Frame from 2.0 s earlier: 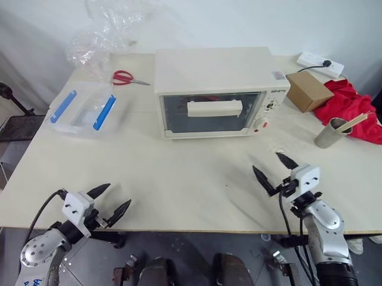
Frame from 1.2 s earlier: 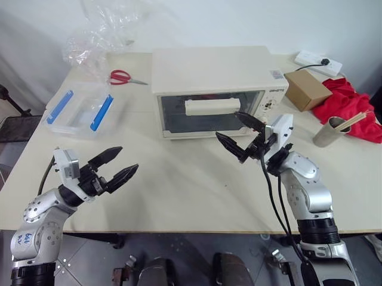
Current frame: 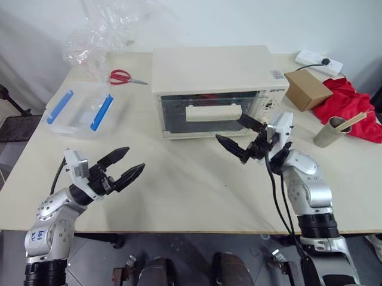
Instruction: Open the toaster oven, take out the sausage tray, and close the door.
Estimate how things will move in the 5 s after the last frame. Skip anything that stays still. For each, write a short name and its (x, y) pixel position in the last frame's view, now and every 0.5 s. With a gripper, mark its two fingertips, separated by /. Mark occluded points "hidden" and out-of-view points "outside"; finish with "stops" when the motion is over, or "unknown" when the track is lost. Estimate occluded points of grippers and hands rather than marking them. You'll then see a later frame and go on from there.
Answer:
glass oven door with white handle: (209, 116) (213, 132) (213, 140) (211, 149) (209, 159) (208, 158) (206, 159) (204, 160) (202, 161) (200, 158) (198, 155)
metal baking tray: (202, 101) (202, 101) (204, 101) (204, 101) (204, 101) (200, 99) (197, 98) (196, 99) (194, 99) stops
red sausage: (204, 96) (204, 96) (206, 96) (206, 96) (207, 96) (202, 94) hidden hidden hidden hidden (187, 100)
white toaster oven: (216, 90) (216, 90) (218, 90) (218, 90) (218, 90) (214, 88) (211, 88) (209, 87) (206, 86) stops
left gripper: (130, 147)/(145, 163) (135, 129)/(142, 136) (150, 127)/(153, 130) (165, 142)/(167, 145) (180, 157)/(181, 160) (151, 144)/(165, 160) (144, 138)/(161, 155) (146, 136)/(162, 153) (149, 132)/(165, 150) (151, 115)/(168, 132) (154, 98)/(170, 115)
right gripper: (215, 134)/(236, 116) (220, 168)/(238, 141) (227, 163)/(246, 136) (235, 156)/(255, 128) (244, 149)/(263, 121) (215, 110)/(221, 100) (207, 105)/(209, 99) (204, 107)/(205, 103) (201, 110)/(201, 107) stops

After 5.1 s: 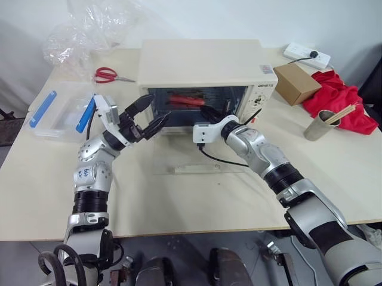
glass oven door with white handle: (198, 154) (196, 153) (202, 153) (204, 153) (204, 153) (204, 153) (204, 154) (202, 154) (200, 154) (201, 151) (207, 129)
metal baking tray: (192, 99) (195, 107) (201, 120) (209, 134) (204, 144) (197, 147) (191, 152) (158, 158) (109, 170) (93, 166) (103, 165)
red sausage: (187, 100) (188, 113) (195, 126) (204, 150) (200, 161) (194, 165) (186, 168) (157, 172) (113, 185) (97, 181) (106, 181)
white toaster oven: (205, 84) (204, 84) (211, 85) (215, 86) (215, 86) (215, 86) (214, 87) (212, 87) (210, 88) (211, 89) (216, 89)
left gripper: (154, 95)/(171, 112) (156, 91)/(172, 107) (152, 96)/(167, 110) (150, 115)/(158, 124) (160, 137)/(158, 141) (172, 146)/(169, 151) (167, 156)/(165, 160) (138, 166)/(136, 170) (94, 184)/(94, 188) (82, 182)/(83, 186) (92, 180)/(92, 184)
right gripper: (201, 110)/(201, 107) (201, 123)/(202, 120) (210, 138)/(210, 135) (221, 155)/(221, 152) (218, 163)/(217, 160) (213, 165)/(212, 162) (219, 169)/(221, 158) (239, 168)/(244, 150) (255, 167)/(257, 163) (243, 164)/(244, 162) (240, 142)/(241, 139)

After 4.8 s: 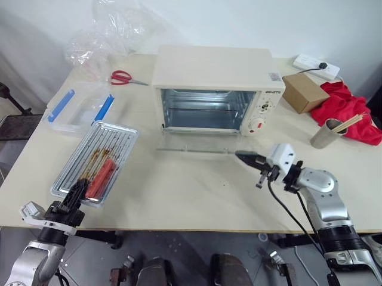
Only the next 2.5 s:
glass oven door with white handle: (207, 142) (209, 110) (210, 111) (223, 113) (232, 114) (223, 113)
metal baking tray: (96, 163) (114, 168) (165, 173) (202, 181) (221, 184) (216, 184)
red sausage: (101, 179) (113, 184) (152, 188) (184, 193) (207, 197) (209, 198)
white toaster oven: (215, 89) (217, 89) (218, 89) (233, 92) (243, 94) (233, 92)
left gripper: (86, 179)/(87, 183) (100, 181)/(100, 185) (144, 178)/(142, 182) (179, 177)/(176, 180) (198, 177)/(195, 180) (192, 184)/(187, 186)
right gripper: (235, 154)/(236, 151) (248, 123)/(249, 120) (264, 178)/(276, 156) (278, 200)/(294, 174) (285, 212)/(301, 185) (284, 216)/(298, 188)

